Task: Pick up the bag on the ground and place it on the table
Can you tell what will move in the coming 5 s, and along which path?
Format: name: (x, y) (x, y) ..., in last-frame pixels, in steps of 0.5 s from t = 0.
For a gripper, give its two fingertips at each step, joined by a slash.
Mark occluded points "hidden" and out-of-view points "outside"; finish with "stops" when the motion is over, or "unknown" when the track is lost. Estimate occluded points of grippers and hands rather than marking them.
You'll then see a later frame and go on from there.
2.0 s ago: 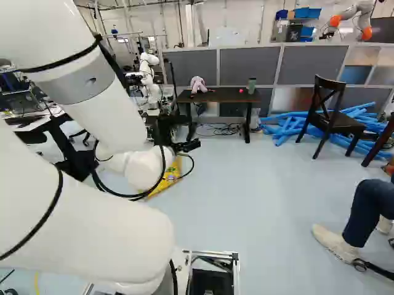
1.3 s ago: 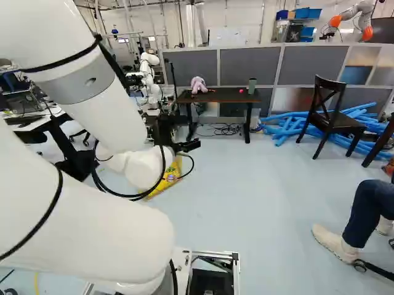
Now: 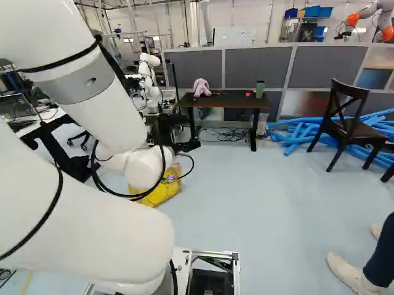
yellow lemon-print tote bag: (155, 186) (162, 190) (170, 195) (174, 200) (179, 204) (182, 207) stops
black two-finger gripper: (199, 143)/(187, 122) (199, 143)/(187, 122) (199, 143)/(187, 122) (200, 142)/(188, 121) (200, 141)/(188, 120) (199, 136)/(189, 116) (196, 128)/(187, 112) (192, 123)/(182, 111) (189, 122)/(176, 112) (187, 124)/(172, 116) (186, 128)/(170, 122)

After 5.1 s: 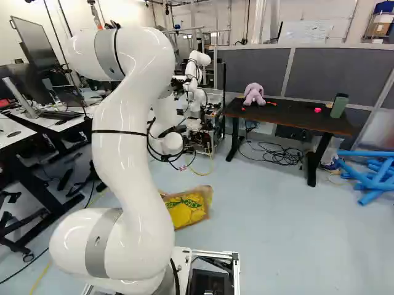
black two-finger gripper: (185, 128)/(169, 123) (187, 145)/(170, 140) (187, 161)/(170, 156) (183, 173)/(165, 168) (178, 185)/(160, 179) (177, 195)/(159, 190) (181, 201)/(161, 198) (181, 202)/(161, 200) (180, 205)/(161, 202) (180, 207)/(161, 203) (180, 204)/(169, 202)

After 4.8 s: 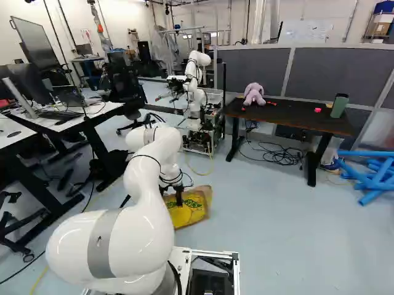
yellow lemon-print tote bag: (182, 207) (182, 208) (182, 206) (182, 206) (182, 205) (181, 208) (179, 210) (177, 210) (175, 208) (173, 206) (171, 202)
black two-finger gripper: (180, 206)/(164, 203) (182, 201)/(176, 200) (182, 199)/(178, 198) (181, 198)/(177, 197) (180, 197)/(176, 196) (177, 199)/(173, 198) (174, 201)/(170, 200) (173, 200)/(170, 199) (172, 198)/(169, 197) (171, 195)/(167, 194) (169, 192)/(165, 191)

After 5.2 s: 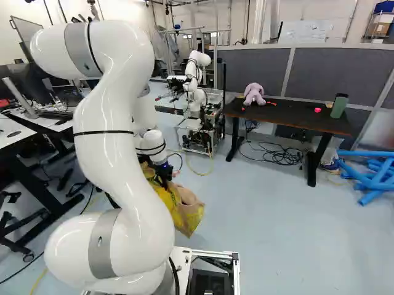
yellow lemon-print tote bag: (170, 201) (168, 198) (166, 195) (163, 191) (161, 186) (159, 181) (158, 175) (156, 170) (155, 164) (156, 160) (160, 154)
black two-finger gripper: (168, 191)/(164, 189) (166, 187)/(163, 186) (164, 184)/(161, 183) (163, 181)/(159, 179) (161, 176)/(158, 175) (159, 171)/(155, 170) (157, 166)/(153, 165) (155, 162)/(152, 161) (154, 157)/(150, 156) (156, 152)/(152, 150) (160, 145)/(156, 144)

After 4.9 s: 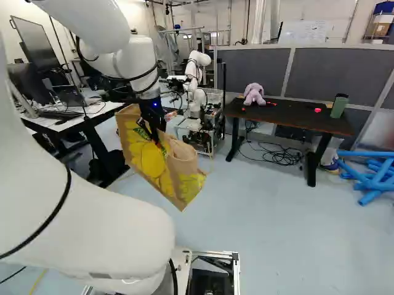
yellow lemon-print tote bag: (159, 155) (162, 150) stops
black two-finger gripper: (159, 146)/(156, 145) (162, 141)/(158, 139) stops

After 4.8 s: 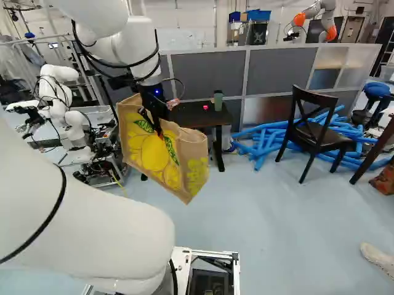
yellow lemon-print tote bag: (162, 147) (163, 147) (162, 147) (162, 147) (162, 147) (163, 147) (163, 147) (163, 147) (166, 145) (172, 141) (174, 138)
black two-finger gripper: (163, 138)/(159, 136) (163, 138)/(159, 136) (163, 138)/(159, 136) (163, 138)/(159, 136) (163, 138)/(159, 136) (163, 138)/(159, 136) (163, 138)/(159, 136) (163, 137)/(159, 136) (165, 135)/(161, 134) (171, 132)/(167, 130) (173, 128)/(170, 127)

